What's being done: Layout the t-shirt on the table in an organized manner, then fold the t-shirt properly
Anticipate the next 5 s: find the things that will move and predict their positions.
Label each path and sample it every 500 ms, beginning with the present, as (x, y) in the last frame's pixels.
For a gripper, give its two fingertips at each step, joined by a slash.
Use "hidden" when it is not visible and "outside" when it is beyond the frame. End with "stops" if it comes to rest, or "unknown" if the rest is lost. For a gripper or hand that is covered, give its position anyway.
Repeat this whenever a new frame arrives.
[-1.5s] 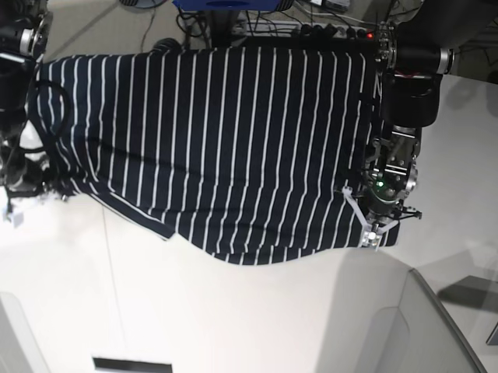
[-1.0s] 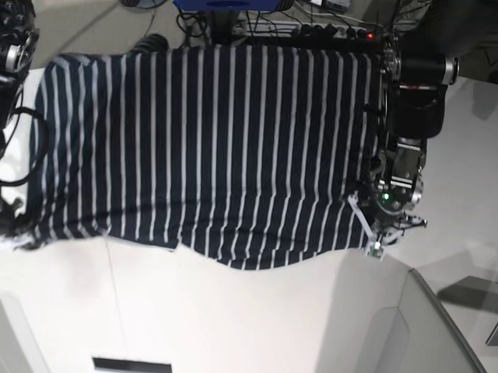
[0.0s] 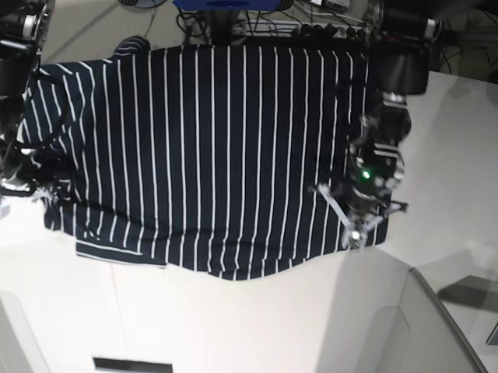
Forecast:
navy striped t-shirt: (230, 152) (232, 152) (234, 152) (237, 152) (238, 152) (240, 152) (241, 152) (236, 157) stops
robot's left gripper: (347, 216)/(347, 216) (318, 158)/(318, 158) (355, 164)/(355, 164) (361, 200)/(361, 200) (262, 170)/(262, 170) (259, 138)/(259, 138) (274, 137)/(273, 137) (292, 139)/(292, 139) (294, 141)/(294, 140) (346, 169)/(346, 169) (360, 170)/(359, 170)
robot's right gripper: (49, 194)/(38, 185) (64, 247)/(46, 237) (87, 180)/(85, 179) (88, 202)/(87, 201) (87, 259)/(62, 250) (109, 242)/(82, 238) (112, 242)/(110, 241) (82, 282)/(81, 282) (75, 314)/(74, 314) (83, 341)/(78, 341) (101, 261)/(88, 261)

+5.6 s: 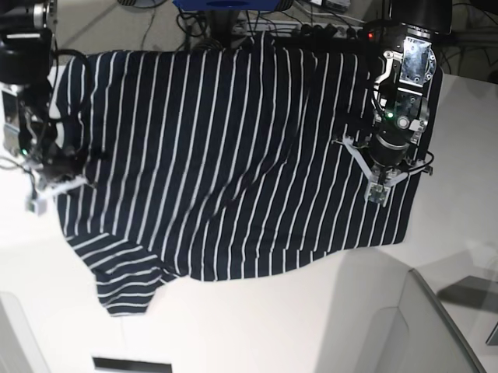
navy striped t-shirt: (233, 158) (207, 155) (206, 155) (207, 155) (208, 155) (207, 155) (209, 154) stops
robot's left gripper: (371, 182)/(371, 182) (371, 182)/(371, 182) (390, 224)/(390, 224) (395, 258)/(370, 240) (383, 232)/(363, 212) (358, 217)/(357, 217) (360, 208)/(360, 208) (414, 223)/(382, 209) (419, 200)/(391, 198) (399, 192)/(383, 193) (382, 203)/(381, 203)
robot's right gripper: (79, 189)/(78, 189) (45, 173)/(45, 173) (104, 198)/(98, 196) (104, 182)/(98, 180) (105, 178)/(99, 177) (140, 172)/(134, 171) (174, 180)/(168, 180) (174, 178)/(167, 179) (174, 170)/(167, 171) (172, 169)/(165, 170) (167, 157)/(161, 157)

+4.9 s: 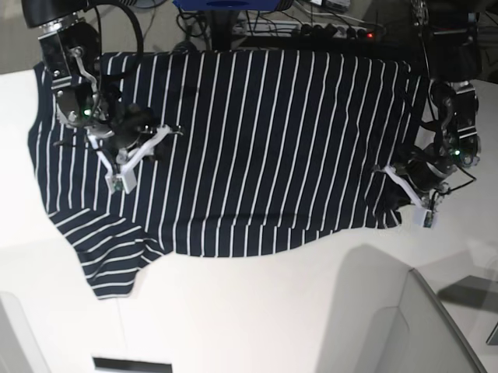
navy striped t-shirt: (212, 152) (205, 150) (203, 149) (205, 150) (200, 148) stops
robot's left gripper: (384, 203)/(383, 202) (352, 145)/(351, 144) (354, 135)/(353, 134) (363, 231)/(362, 230) (326, 111)/(326, 110) (396, 143)/(379, 130) (399, 177)/(382, 172) (415, 173)/(399, 172) (416, 166)/(385, 168) (399, 178)/(369, 184) (377, 192)/(376, 192)

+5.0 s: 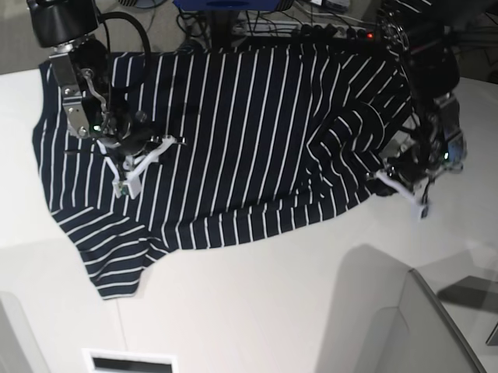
navy striped t-shirt: (203, 146) (211, 153) (223, 165) (222, 166) (221, 163) (220, 163) (225, 163) (240, 163) (240, 163) (238, 165) (233, 169)
robot's left gripper: (377, 190)/(376, 190) (364, 250)/(363, 250) (373, 313)/(372, 313) (363, 331)/(356, 329) (393, 340)/(362, 333) (380, 174)/(380, 174) (400, 124)/(400, 124) (448, 103)/(448, 103) (421, 186)/(421, 186) (388, 186)/(388, 186) (385, 200)/(385, 200)
robot's right gripper: (169, 159)/(163, 158) (170, 159)/(163, 158) (174, 157)/(168, 157) (175, 157)/(169, 157) (175, 156)/(169, 156) (167, 154)/(161, 154) (146, 164)/(140, 164) (112, 170)/(108, 169) (108, 189)/(104, 188) (88, 198)/(85, 197) (78, 234)/(74, 234)

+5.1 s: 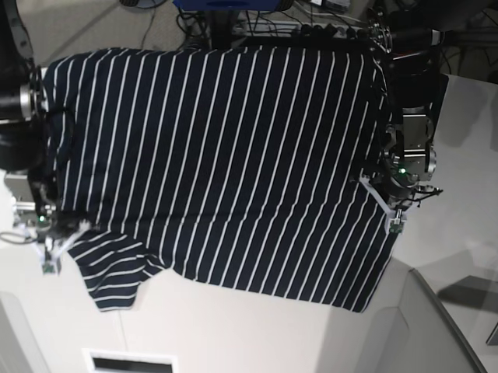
navy striped t-shirt: (232, 170) (231, 170) (231, 170) (220, 178) (202, 190) (192, 196) stops
robot's left gripper: (385, 202)/(385, 202) (384, 233)/(384, 233) (388, 182)/(387, 182) (381, 190)/(381, 189) (364, 225)/(364, 225) (352, 245)/(352, 245) (392, 252)/(391, 252) (410, 160)/(410, 160) (433, 149)/(433, 149) stops
robot's right gripper: (72, 245)/(69, 245) (69, 219)/(65, 219) (110, 140)/(106, 140) (101, 170)/(98, 169) (85, 197)/(83, 197) (65, 219)/(62, 219) (35, 219)/(30, 218) (51, 119)/(25, 107) (56, 98)/(33, 85) (55, 97)/(32, 84) (66, 95)/(43, 82)

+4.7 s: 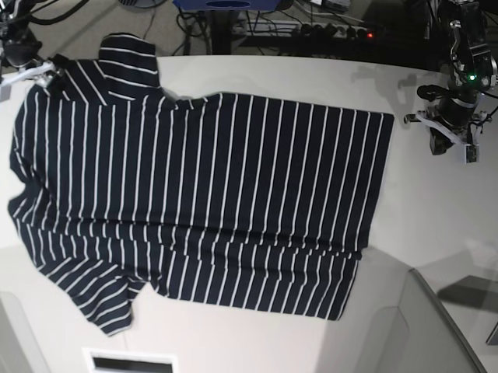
navy striped t-shirt: (192, 196) (192, 196) (192, 196) (192, 196) (192, 196) (192, 195) (192, 192) (192, 185) (194, 179) (195, 176) (189, 189)
robot's left gripper: (435, 150)/(434, 150) (442, 149)/(426, 150) (440, 145)/(424, 146) (432, 126)/(405, 133) (406, 116)/(379, 124) (368, 128)/(359, 130) (370, 135)/(369, 135) (384, 114)/(383, 114) (378, 89)/(376, 89) (399, 84)/(398, 84) (390, 129)/(388, 129)
robot's right gripper: (61, 96)/(38, 83) (81, 99)/(56, 89) (78, 92)/(74, 91) (78, 91)/(77, 90) (77, 90)/(76, 90) (77, 90)/(76, 90) (61, 86)/(61, 85) (47, 84)/(46, 84) (39, 85)/(38, 85) (37, 79)/(36, 79) (28, 125)/(27, 126)

